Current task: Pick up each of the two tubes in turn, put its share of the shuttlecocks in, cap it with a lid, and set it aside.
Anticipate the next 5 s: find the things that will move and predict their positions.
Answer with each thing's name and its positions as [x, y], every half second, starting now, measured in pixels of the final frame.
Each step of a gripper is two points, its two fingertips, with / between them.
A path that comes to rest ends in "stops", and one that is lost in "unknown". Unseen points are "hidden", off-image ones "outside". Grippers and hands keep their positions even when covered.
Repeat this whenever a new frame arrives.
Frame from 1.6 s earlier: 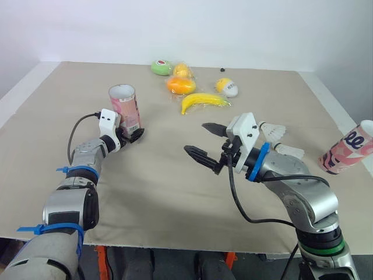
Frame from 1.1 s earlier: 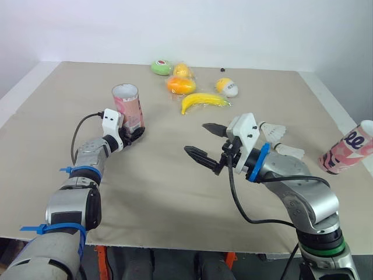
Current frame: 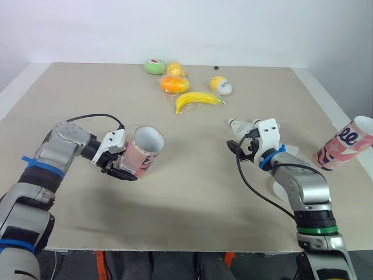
pink tube with cross pattern: [140, 153] [140, 158] [140, 164] [142, 164] [144, 163] [143, 163] [143, 164] [144, 165] stops
white shuttlecock: [241, 128] [229, 123] [217, 117] [182, 137] [148, 162] [141, 167] [142, 167] [142, 168] [143, 168] hidden hidden
white shuttlecock: [285, 150] [285, 150] [285, 150] hidden hidden [289, 152] [289, 152] [289, 152] [280, 152] [232, 154] [185, 156]
left gripper: [134, 155]/[138, 179] [134, 159]/[135, 183] [133, 163]/[133, 188] [135, 163]/[135, 187] [137, 162]/[137, 187] [136, 163]/[137, 188] [137, 164]/[138, 188] [138, 165]/[138, 189] stops
right gripper: [243, 128]/[227, 142] [228, 124]/[217, 133] [214, 120]/[208, 124] [182, 145]/[180, 148] [160, 136]/[165, 169] [241, 137]/[228, 159] [269, 143]/[255, 156] [278, 149]/[269, 156] [277, 152]/[273, 157] [236, 147]/[235, 159] [195, 142]/[197, 161]

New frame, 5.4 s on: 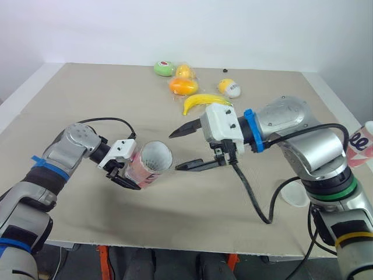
pink tube with cross pattern: [147, 165] [146, 165] [146, 165] [146, 165] [147, 165] [147, 165] [148, 165] [148, 165] [147, 165] [146, 166] [158, 157]
white shuttlecock: hidden [272, 131] [272, 131] [271, 130] [237, 130] [179, 139] [157, 155] [153, 160] [152, 160] [151, 160] [161, 149]
left gripper: [140, 164]/[141, 189] [140, 166]/[140, 190] [140, 166]/[140, 190] [140, 166]/[140, 190] [140, 166]/[141, 190] [141, 166]/[141, 190] [142, 166]/[142, 190] [142, 166]/[142, 190] [141, 165]/[142, 190] [141, 165]/[141, 189] [159, 159]/[160, 184]
right gripper: [169, 137]/[174, 168] [251, 136]/[235, 152] [264, 131]/[249, 143] [269, 128]/[259, 136] [235, 134]/[231, 138] [181, 140]/[182, 151] [163, 136]/[170, 159] [157, 138]/[162, 153] [150, 142]/[153, 153] [142, 146]/[145, 152] [189, 151]/[192, 162]

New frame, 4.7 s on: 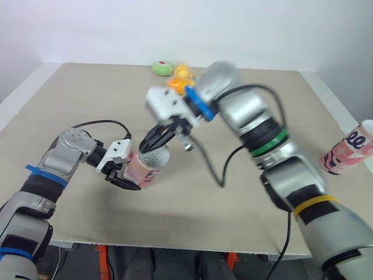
pink tube with cross pattern: [146, 166] [167, 151] [194, 161] [198, 171] stops
white shuttlecock: [150, 160] [168, 141] [195, 152] [200, 164] [199, 163] [199, 163] hidden hidden hidden hidden hidden
round white plastic lid: hidden [292, 191] [292, 191] [292, 191] [282, 190] [229, 165] [203, 152] [203, 154] [204, 155] stops
left gripper: [140, 164]/[141, 189] [171, 156]/[173, 181] [198, 165]/[199, 190] [202, 174]/[201, 199] stops
right gripper: [139, 148]/[141, 152] [223, 153]/[227, 169] [282, 169]/[286, 188] [289, 170]/[290, 187] [278, 176]/[277, 180] [218, 144]/[219, 149] [192, 135]/[194, 139] [191, 137]/[193, 142] [192, 139]/[194, 143] [193, 141]/[196, 145] [194, 145]/[196, 149]

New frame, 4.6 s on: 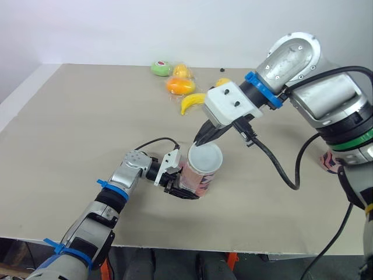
pink tube with cross pattern: [200, 170] [200, 170] [199, 170] [199, 170] [198, 169] [197, 168] [197, 168] [191, 167] [181, 167] [188, 166] [194, 165]
round white plastic lid: [205, 157] [204, 157] [203, 157] [202, 157] [202, 155] [201, 153] [200, 154] [190, 154] [175, 153] [187, 153] [197, 150]
left gripper: [200, 173]/[199, 198] [200, 173]/[199, 198] [200, 173]/[199, 198] [200, 173]/[199, 198] [200, 172]/[199, 197] [200, 171]/[199, 196] [197, 169]/[197, 195] [185, 165]/[184, 191] [168, 158]/[166, 183] [180, 155]/[179, 182] [180, 159]/[178, 185]
right gripper: [194, 142]/[196, 146] [194, 145]/[197, 149] [195, 149]/[197, 153] [196, 153]/[198, 157] [200, 135]/[207, 151] [205, 111]/[217, 143] [213, 138]/[216, 170] [211, 162]/[208, 193] [197, 164]/[195, 195] [197, 158]/[194, 188] [201, 151]/[196, 179]

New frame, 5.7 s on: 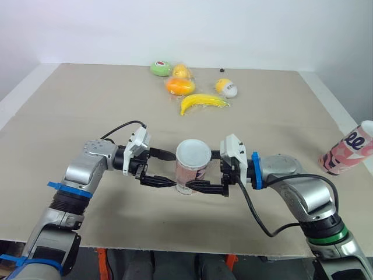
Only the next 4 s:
pink tube with cross pattern: [192, 167] [203, 157] [255, 138] [304, 131] [308, 133] [312, 134] stops
round white plastic lid: [194, 153] [209, 142] [266, 119] [318, 112] [325, 115] [330, 116] stops
left gripper: [177, 157]/[177, 184] [161, 149]/[163, 174] [166, 133]/[172, 158] [170, 126]/[176, 151] [172, 126]/[177, 151] [174, 125]/[179, 149] [173, 126]/[177, 151] [163, 139]/[170, 162] [153, 157]/[162, 177]
right gripper: [192, 155]/[185, 184] [205, 148]/[195, 168] [258, 131]/[244, 144] [304, 122]/[289, 132] [307, 128]/[290, 139] [312, 134]/[293, 148] [314, 143]/[295, 154] [285, 159]/[268, 171] [237, 164]/[226, 182]

